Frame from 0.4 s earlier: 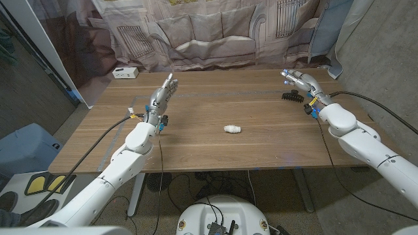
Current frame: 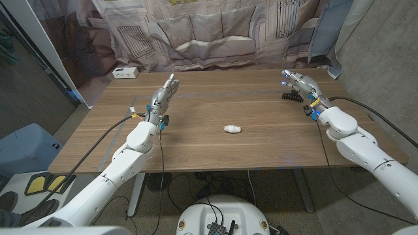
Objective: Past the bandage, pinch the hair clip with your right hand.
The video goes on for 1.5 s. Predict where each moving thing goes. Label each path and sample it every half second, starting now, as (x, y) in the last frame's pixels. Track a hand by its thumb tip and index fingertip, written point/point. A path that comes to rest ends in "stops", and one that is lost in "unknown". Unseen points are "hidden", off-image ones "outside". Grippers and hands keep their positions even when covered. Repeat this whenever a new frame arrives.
right robot hand: (286, 70)/(283, 72) (287, 71)/(282, 74) (286, 73)/(279, 77) (283, 77)/(274, 81)

